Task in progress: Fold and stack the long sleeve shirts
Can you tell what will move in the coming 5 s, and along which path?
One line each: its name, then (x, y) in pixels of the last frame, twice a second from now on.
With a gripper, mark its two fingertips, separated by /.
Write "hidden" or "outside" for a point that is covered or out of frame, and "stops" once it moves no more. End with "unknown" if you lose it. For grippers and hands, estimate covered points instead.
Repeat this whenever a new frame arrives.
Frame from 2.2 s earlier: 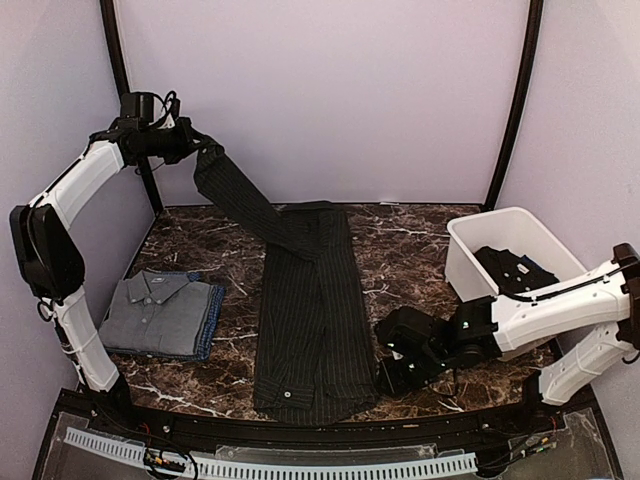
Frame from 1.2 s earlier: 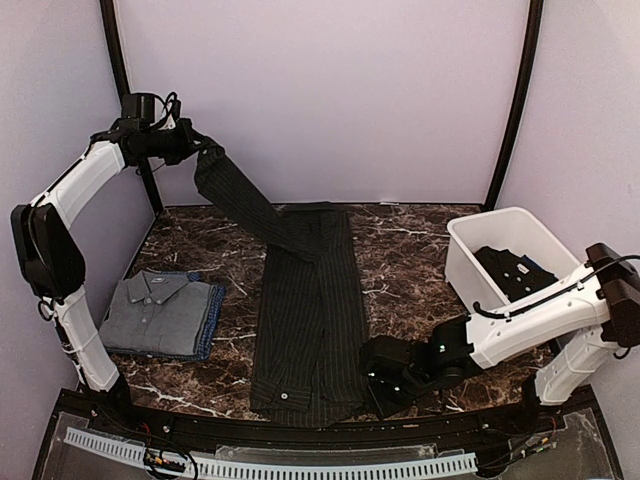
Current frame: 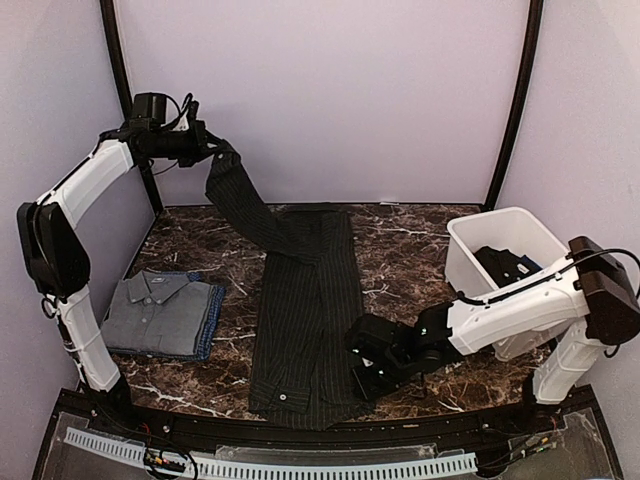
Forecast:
black pinstriped shirt: (303, 306) (312, 320) (313, 322) (313, 323) (313, 323) (313, 323) (313, 323) (313, 323) (313, 323) (313, 323) (312, 317)
robot's left gripper: (227, 146)/(227, 146) (287, 251)/(287, 251) (320, 322)/(321, 321) (338, 348)/(338, 348) (343, 365)/(343, 365) (344, 376)/(345, 376) (351, 377)/(352, 377) (345, 369)/(362, 368) (305, 265)/(319, 259) (301, 261)/(309, 257) (301, 259)/(308, 255)
robot's right gripper: (355, 392)/(363, 389) (359, 300)/(383, 301) (352, 272)/(376, 275) (362, 276)/(385, 280) (367, 285)/(391, 288) (369, 290)/(393, 293) (369, 290)/(393, 293) (369, 291)/(395, 293) (357, 281)/(380, 284) (334, 282)/(352, 284) (319, 280)/(331, 283)

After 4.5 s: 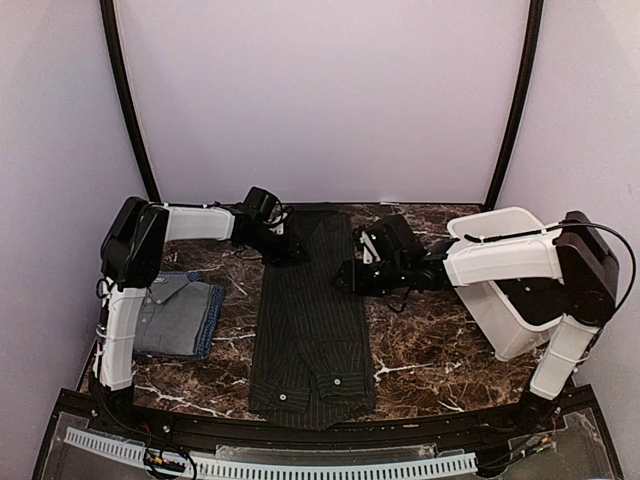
black pinstriped shirt: (313, 323) (312, 316) (311, 312) stops
robot's left gripper: (300, 262)/(309, 258) (301, 258)/(307, 255) (304, 248)/(311, 245) (295, 237)/(305, 232) (265, 277)/(275, 272) (258, 320)/(267, 316) (258, 334)/(266, 332) (255, 365)/(259, 364) (268, 382)/(273, 381) (272, 363)/(281, 362) (244, 366)/(259, 364)
robot's right gripper: (332, 283)/(350, 285) (320, 280)/(331, 284) (326, 278)/(335, 282) (322, 275)/(332, 278) (337, 332)/(349, 333) (345, 336)/(357, 338) (359, 326)/(371, 328) (343, 355)/(355, 356) (353, 375)/(364, 375) (373, 365)/(387, 366) (368, 371)/(382, 374)

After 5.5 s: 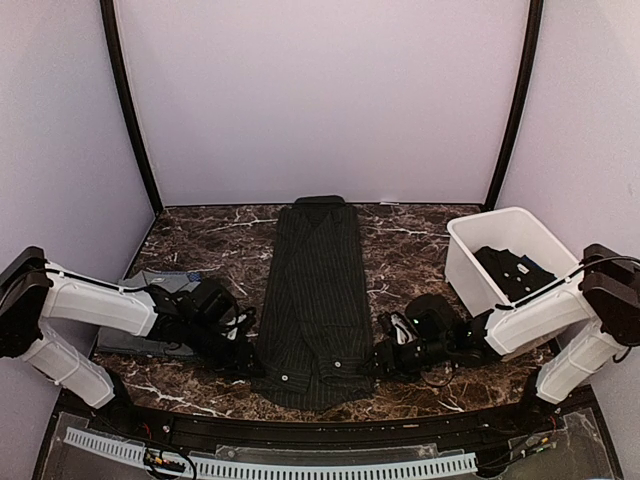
black pinstriped shirt: (315, 309) (317, 310) (318, 311) (317, 274) (316, 265) (317, 256) (317, 255) (319, 274) (321, 287) stops
robot's left gripper: (255, 377)/(265, 375) (268, 384)/(269, 383) (273, 377)/(274, 376) (283, 304)/(283, 303) (283, 276)/(283, 275) (280, 257)/(280, 256) (285, 269)/(285, 269) (283, 292)/(284, 291) (280, 298)/(280, 297) (265, 287)/(281, 271) (271, 276)/(277, 272)
robot's right gripper: (357, 372)/(369, 376) (361, 375)/(369, 378) (366, 367)/(366, 367) (349, 303)/(349, 303) (350, 280)/(350, 280) (355, 256)/(355, 256) (353, 265)/(353, 265) (359, 289)/(359, 289) (361, 291)/(361, 291) (352, 262)/(368, 272) (336, 268)/(347, 269)

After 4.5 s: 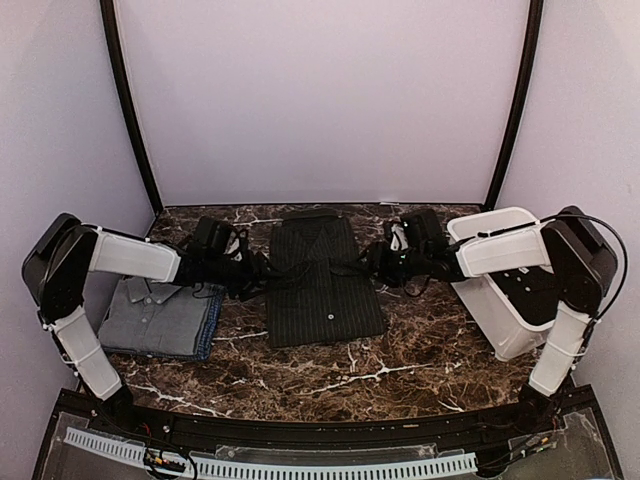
black pinstriped shirt: (321, 283) (321, 283) (321, 283) (322, 284) (325, 286) (329, 289) (331, 290) stops
robot's left gripper: (267, 289)/(282, 274) (268, 275)/(276, 270) (286, 276)/(288, 275) (285, 273)/(288, 272) (283, 263)/(289, 261) (270, 281)/(277, 279) (263, 328)/(270, 327) (267, 346)/(272, 345) (273, 353)/(277, 353) stops
robot's right gripper: (353, 263)/(368, 274) (339, 267)/(351, 269) (332, 273)/(340, 274) (343, 271)/(354, 273) (355, 282)/(369, 285) (341, 268)/(354, 268) (337, 287)/(351, 285) (347, 289)/(364, 287) (385, 345)/(393, 344) (386, 348)/(398, 347) (383, 355)/(394, 354)

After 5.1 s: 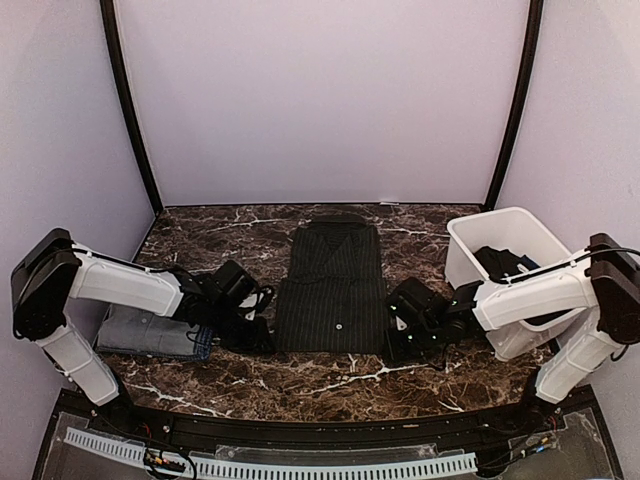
black pinstriped shirt: (334, 287) (334, 287) (334, 288) (333, 288) (331, 286) (333, 269) (329, 296) (329, 324) (333, 323) (334, 320) (336, 317)
robot's left gripper: (268, 352)/(275, 352) (275, 352)/(280, 352) (278, 353)/(279, 353) (273, 354)/(273, 354) (283, 283)/(283, 282) (291, 252)/(291, 252) (286, 277)/(287, 277) (273, 295)/(274, 295) (273, 283)/(283, 275) (281, 281)/(290, 276) (302, 314)/(307, 312)
robot's right gripper: (382, 354)/(392, 353) (381, 353)/(389, 352) (387, 351)/(387, 351) (389, 353)/(389, 353) (380, 282)/(380, 282) (367, 240)/(367, 240) (367, 275)/(367, 275) (376, 281)/(376, 281) (376, 276)/(386, 278) (354, 282)/(363, 282) (348, 291)/(358, 291)

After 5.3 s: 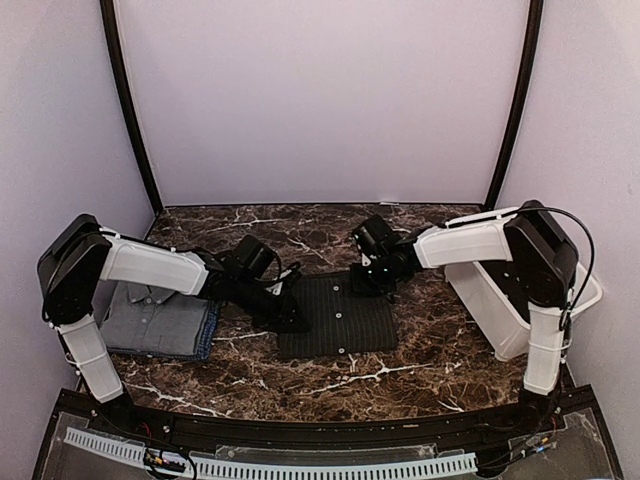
black pinstriped shirt: (337, 315) (337, 315) (337, 316) (337, 317) (337, 318) (337, 318) (337, 318) (338, 318) (336, 319) (320, 323) (309, 323)
robot's left gripper: (303, 330)/(308, 329) (297, 341)/(301, 340) (286, 325)/(292, 324) (273, 328)/(280, 326) (272, 330)/(285, 326) (276, 334)/(285, 331) (277, 334)/(286, 331) (283, 333)/(288, 331) (286, 333)/(286, 333) (268, 335)/(268, 335) (257, 332)/(257, 332)
robot's right gripper: (353, 289)/(363, 289) (369, 284)/(380, 284) (348, 290)/(361, 288) (343, 342)/(356, 338) (361, 331)/(375, 328) (388, 354)/(396, 352) (385, 336)/(394, 335) (380, 319)/(389, 318) (381, 325)/(391, 324) (376, 313)/(387, 312) (361, 318)/(373, 317)

